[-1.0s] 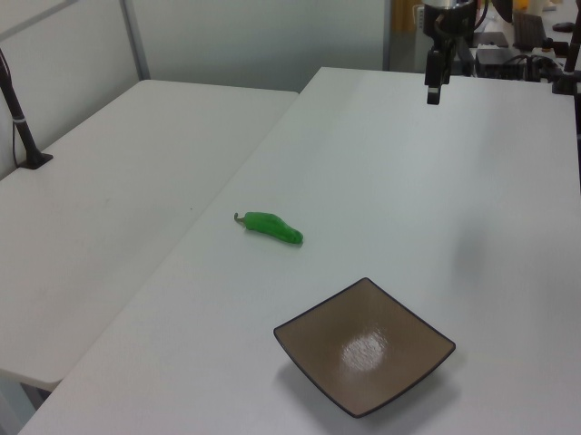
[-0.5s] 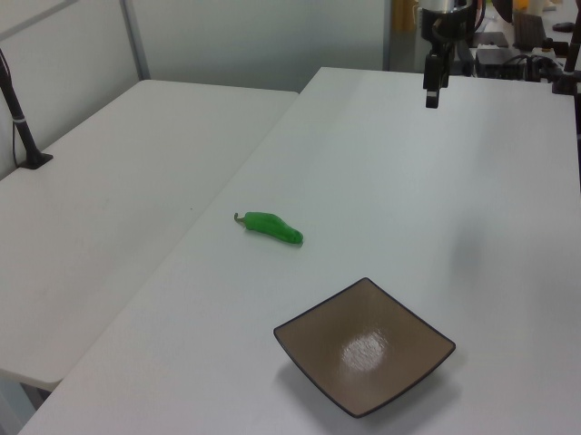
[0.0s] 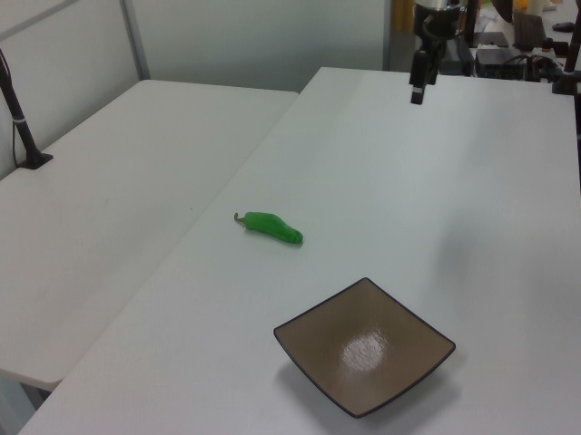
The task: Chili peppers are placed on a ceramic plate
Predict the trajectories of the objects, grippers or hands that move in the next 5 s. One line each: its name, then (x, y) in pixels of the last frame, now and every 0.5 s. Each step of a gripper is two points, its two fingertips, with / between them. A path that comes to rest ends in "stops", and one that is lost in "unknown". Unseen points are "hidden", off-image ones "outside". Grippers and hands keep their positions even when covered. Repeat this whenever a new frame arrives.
green chili pepper: (271, 227) (271, 227) (271, 227) (271, 227) (271, 227) (271, 227) (271, 227) (271, 227) (269, 227) (266, 212) (273, 194)
gripper: (429, 86)/(417, 104) (388, 103)/(367, 118) (338, 125)/(312, 136) (305, 153)/(278, 161) (288, 176)/(262, 187) (289, 199)/(264, 215) (289, 215)/(264, 232) (288, 219)/(264, 236) (277, 230)/(268, 236) (270, 213)/(261, 219) (279, 189)/(269, 194)

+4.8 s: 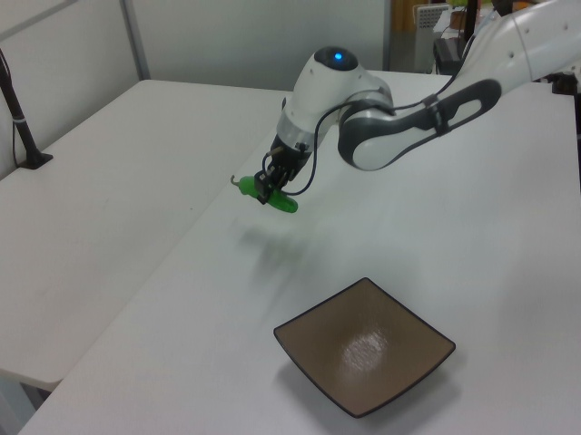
green chili pepper: (266, 193) (283, 194) (305, 210) (326, 241) (349, 284) (355, 343) (356, 355) stops
gripper: (273, 198)/(264, 203) (290, 190)/(280, 195) (308, 208)/(298, 213) (329, 241)/(318, 246) (353, 286)/(343, 294) (374, 308)/(355, 328) (377, 287)/(355, 316) (400, 233)/(396, 271) (412, 166)/(411, 197) (427, 117)/(424, 142) (438, 95)/(431, 113)

